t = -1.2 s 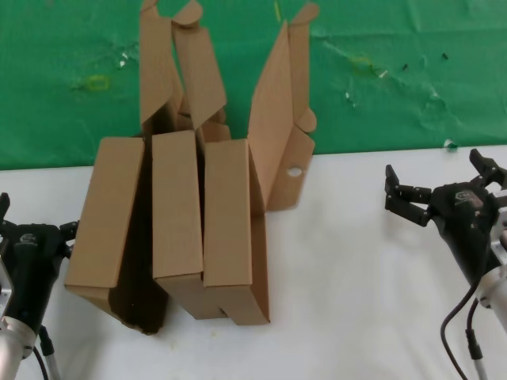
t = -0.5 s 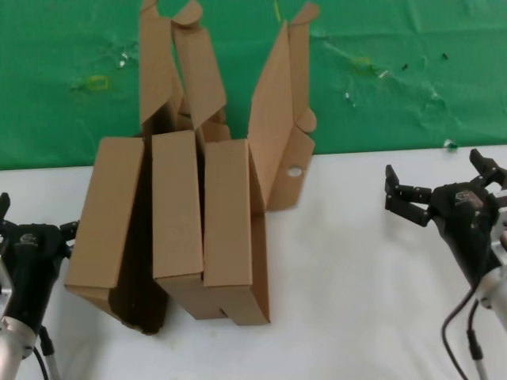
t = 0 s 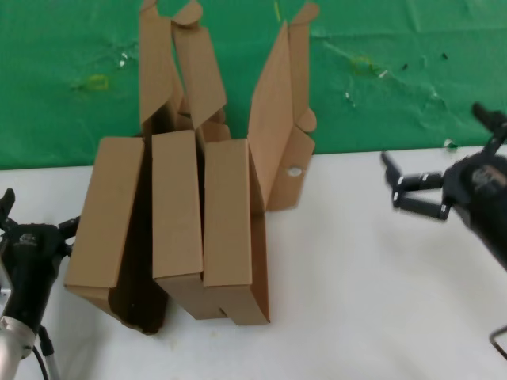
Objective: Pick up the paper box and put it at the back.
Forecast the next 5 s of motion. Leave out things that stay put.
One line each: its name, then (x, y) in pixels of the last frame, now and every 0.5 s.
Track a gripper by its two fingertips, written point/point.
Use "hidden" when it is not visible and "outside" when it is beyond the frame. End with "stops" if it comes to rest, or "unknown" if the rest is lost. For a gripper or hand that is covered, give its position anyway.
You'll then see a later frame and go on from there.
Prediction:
brown cardboard box with open lid: (255, 184) (255, 184) (255, 184) (255, 184) (255, 185) (262, 182) (309, 136) (387, 66) (394, 52) (361, 62) (346, 71)
robot's left gripper: (15, 197)/(97, 195) (27, 192)/(89, 191) (44, 188)/(75, 187) (56, 186)/(65, 186) stops
robot's right gripper: (392, 159)/(480, 112) (319, 340)/(356, 241) (263, 353)/(289, 258) (240, 330)/(261, 259) (236, 315)/(247, 275) (244, 317)/(247, 302) (302, 266)/(303, 259) (398, 163)/(399, 157) (400, 129)/(401, 123) (374, 137)/(374, 132) (364, 136)/(365, 125)

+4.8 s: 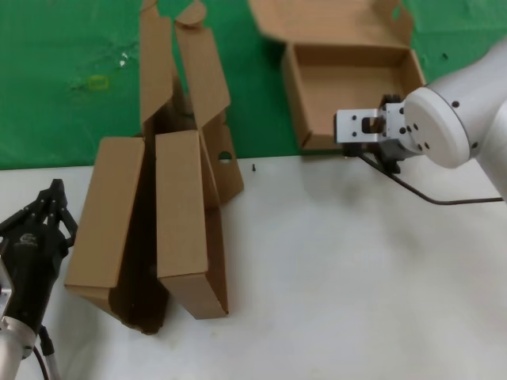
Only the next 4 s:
brown cardboard box with open lid: (348, 68) (344, 76) stops
robot's left gripper: (57, 186)/(63, 186) (57, 186)/(63, 186) (57, 186)/(63, 186) (57, 186)/(63, 186) (51, 187)/(69, 186) (39, 189)/(80, 188) (18, 195)/(95, 194) (11, 199)/(99, 196) (10, 199)/(100, 197)
robot's right gripper: (369, 137)/(368, 130) (357, 135)/(360, 112) (327, 122)/(341, 74) (332, 30)/outside (306, 58)/outside (298, 76)/(365, 8) (315, 94)/(391, 42) (353, 123)/(433, 90) (396, 166)/(479, 150)

